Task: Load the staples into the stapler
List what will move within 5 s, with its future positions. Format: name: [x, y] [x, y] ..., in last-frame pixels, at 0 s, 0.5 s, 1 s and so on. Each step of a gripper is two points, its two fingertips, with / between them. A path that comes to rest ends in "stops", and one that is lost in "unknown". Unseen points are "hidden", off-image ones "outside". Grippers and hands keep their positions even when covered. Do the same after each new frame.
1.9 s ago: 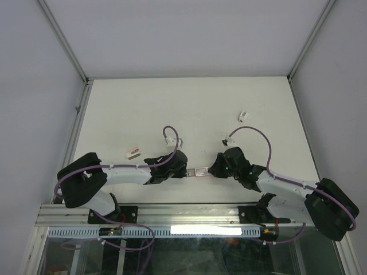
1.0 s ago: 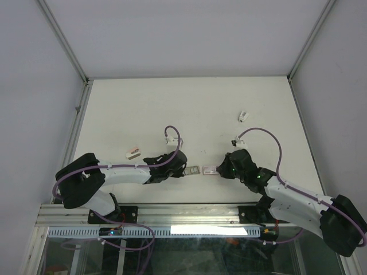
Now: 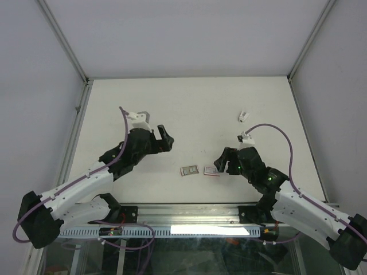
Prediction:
pink mini stapler: hidden [133, 153] [134, 153] [140, 151] [169, 151] [175, 151] [175, 151] [175, 151] [172, 153] stops
robot's left gripper: [154, 141]/[173, 139] [124, 147]/[141, 138] [123, 155]/[137, 146] [132, 153]/[138, 149] [162, 149]/[167, 149] [161, 140]/[178, 141] [150, 141]/[166, 141] [155, 142]/[169, 143] [154, 143]/[169, 143] [158, 151]/[170, 151] [163, 160]/[169, 159]
robot's right gripper: [215, 162]/[228, 163] [213, 163]/[226, 163] [212, 164]/[225, 164] [212, 164]/[225, 164] [212, 165]/[225, 165] [207, 163]/[222, 162] [187, 157]/[199, 154] [174, 146]/[185, 142] [170, 154]/[178, 149] [173, 161]/[181, 156] [187, 153]/[197, 148]

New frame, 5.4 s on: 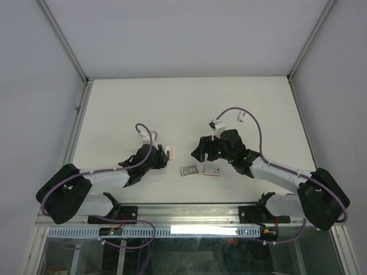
pink mini stapler: [169, 153] [170, 152] [172, 152] [179, 155] [179, 160] hidden [181, 155] [183, 154] [185, 152] stops
robot's left gripper: [163, 158]/[167, 158] [164, 157]/[168, 157] [168, 157]/[168, 157] [177, 162]/[178, 162] [178, 164]/[178, 164] [178, 164]/[178, 164] [177, 162]/[178, 162] [177, 163]/[178, 163] [173, 159]/[173, 158] [177, 161]/[178, 160] [180, 160]/[181, 160]
robot's right gripper: [192, 154]/[202, 150] [192, 154]/[202, 151] [194, 155]/[205, 151] [187, 161]/[200, 153] [178, 164]/[190, 155] [181, 161]/[191, 155] [188, 151]/[198, 146] [195, 148]/[204, 144] [196, 148]/[205, 144] [201, 152]/[210, 149] [202, 151]/[211, 148]

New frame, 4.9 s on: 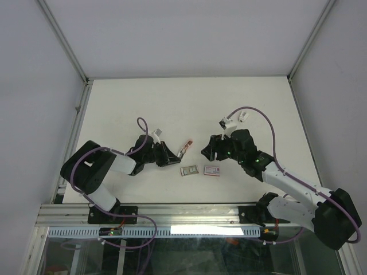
white mini stapler: [243, 116] [243, 116] [243, 116] hidden [243, 116] [243, 116] [241, 115] [217, 128] [199, 142] [194, 151] [194, 152]
robot's left gripper: [179, 160]/[180, 160] [178, 160]/[181, 159] [170, 161]/[178, 158] [156, 128]/[171, 126] [140, 127]/[159, 127] [136, 127]/[155, 127] [135, 127]/[155, 127] [150, 136]/[165, 134] [174, 143]/[186, 141] [186, 149]/[194, 148] [188, 148]/[192, 147]
robot's right gripper: [202, 151]/[211, 148] [204, 149]/[214, 146] [209, 146]/[220, 144] [222, 121]/[237, 124] [232, 110]/[246, 115] [238, 112]/[250, 118] [240, 115]/[244, 118] [225, 119]/[231, 120] [197, 150]/[201, 146] [192, 154]/[195, 149] [191, 154]/[195, 149]

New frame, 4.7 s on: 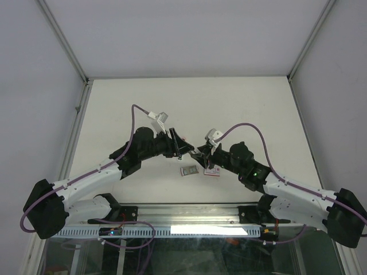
white mini stapler: [194, 152] [194, 152] [194, 152] [194, 151] [191, 150] [188, 152] [188, 152] stops
robot's left gripper: [187, 148]/[193, 147] [189, 148]/[192, 147] [190, 150]/[194, 150] [190, 151]/[193, 150] [184, 147]/[188, 148] [184, 149]/[187, 151] [185, 150]/[188, 152] [184, 151]/[188, 153] [183, 149]/[186, 151] stops
robot's right gripper: [191, 154]/[195, 149] [191, 154]/[195, 149] [192, 154]/[195, 150] [192, 154]/[196, 149] [194, 151]/[204, 141] [190, 149]/[200, 145] [186, 147]/[193, 143] [188, 145]/[195, 142] [201, 138]/[207, 137] [194, 140]/[205, 138] [183, 144]/[192, 142]

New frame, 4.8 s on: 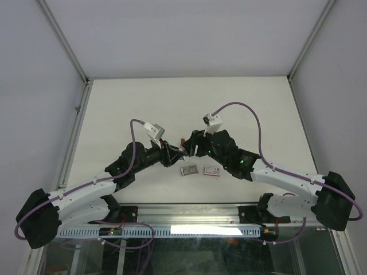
white mini stapler: [185, 154] [185, 154] [187, 152] [190, 150] [201, 144] [200, 145] [197, 148] stops
robot's left gripper: [181, 149]/[184, 152] [180, 149]/[183, 151] [179, 150]/[182, 152] [181, 154]/[184, 157] [170, 157]/[182, 164] [164, 153]/[179, 156] [164, 153]/[178, 155] [163, 153]/[177, 155] [163, 154]/[178, 155] [167, 157]/[182, 158] [171, 156]/[186, 156]
robot's right gripper: [183, 143]/[193, 140] [185, 144]/[188, 143] [191, 141]/[192, 141] [198, 135]/[199, 135] [210, 130]/[211, 130] [209, 131]/[209, 131] [202, 134]/[203, 134] [202, 137]/[203, 136] [200, 136]/[207, 135] [206, 131]/[215, 130] [203, 148]/[211, 147]

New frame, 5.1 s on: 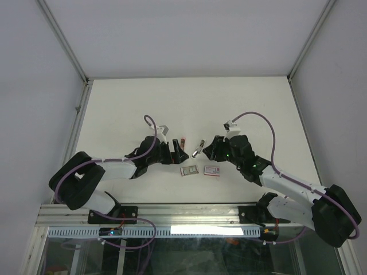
robot's left gripper: [174, 156]/[188, 156] [187, 158]/[199, 160] [161, 136]/[176, 136] [145, 141]/[162, 139] stops
robot's right gripper: [203, 150]/[209, 149] [202, 160]/[206, 160] [191, 165]/[195, 165] [183, 169]/[187, 168] [184, 170]/[188, 169] [184, 171]/[187, 170] [184, 170]/[186, 170] [183, 166]/[184, 165] [192, 177]/[193, 176] [191, 185]/[196, 182] [189, 186]/[195, 183]

